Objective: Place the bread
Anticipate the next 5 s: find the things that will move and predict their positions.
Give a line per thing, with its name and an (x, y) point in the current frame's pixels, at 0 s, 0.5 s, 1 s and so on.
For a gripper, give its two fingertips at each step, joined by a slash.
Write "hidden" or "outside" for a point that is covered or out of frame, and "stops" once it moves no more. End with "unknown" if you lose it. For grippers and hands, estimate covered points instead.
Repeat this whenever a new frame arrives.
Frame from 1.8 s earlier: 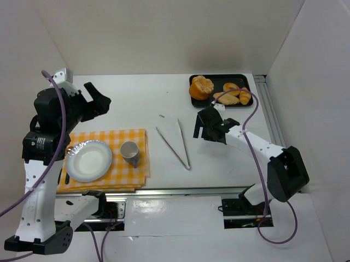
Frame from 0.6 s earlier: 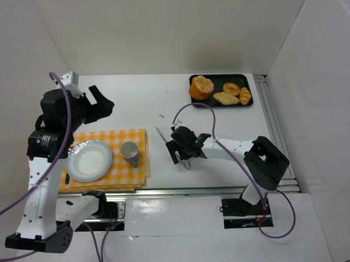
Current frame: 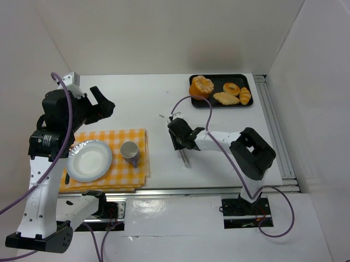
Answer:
metal tongs: (178, 143) (219, 107) (221, 100) (221, 95) (217, 95) (217, 96) (219, 92) (195, 95) (140, 119) (109, 147) (105, 161)
oblong bread roll: (226, 98) (226, 98) hidden hidden hidden hidden hidden (167, 82) (124, 107) (89, 141) (86, 160)
robot's left gripper: (94, 109)/(113, 104) (94, 109)/(113, 104) (94, 109)/(113, 104) (94, 108)/(114, 104) (94, 108)/(114, 103) (94, 108)/(114, 103) (94, 108)/(113, 103) (90, 106)/(110, 100) (84, 92)/(105, 85) (80, 85)/(101, 78) (81, 88)/(102, 81)
robot's right gripper: (176, 144)/(181, 142) (216, 105)/(221, 107) (221, 105)/(229, 107) (217, 101)/(225, 101) (214, 105)/(223, 104) (218, 105)/(221, 104) (222, 97)/(222, 97) (205, 92)/(205, 92) (134, 115)/(134, 115) (106, 155)/(106, 155) (105, 166)/(108, 162)

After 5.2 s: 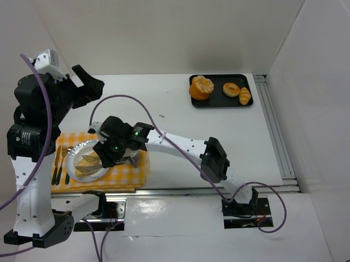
metal tongs: (106, 163) (130, 134) (226, 92) (246, 94) (245, 95) (245, 97) (248, 90) (186, 102) (128, 136) (112, 149) (110, 151)
striped croissant: (245, 96) (245, 96) hidden (245, 96) (245, 96) (245, 95) (249, 79) (170, 83) (101, 127) (86, 145) (88, 149)
robot's right gripper: (104, 166)/(110, 159) (116, 140)/(123, 134) (224, 92)/(234, 95) (241, 98)/(250, 103) (241, 99)/(250, 103) (242, 101)/(249, 105) (247, 97)/(247, 97) (192, 94)/(192, 94) (130, 137)/(130, 137) (113, 150)/(113, 150) (111, 155)/(116, 152)

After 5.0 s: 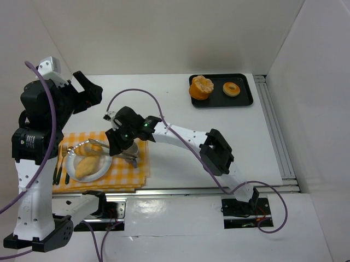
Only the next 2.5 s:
metal tongs: (110, 151) (112, 146) (138, 125) (178, 135) (175, 142) (172, 145)
robot's right gripper: (110, 155)/(116, 151) (111, 151)/(116, 147) (132, 128)/(138, 125) (180, 133)/(186, 133) (174, 137)/(190, 137) (211, 111)/(228, 118)

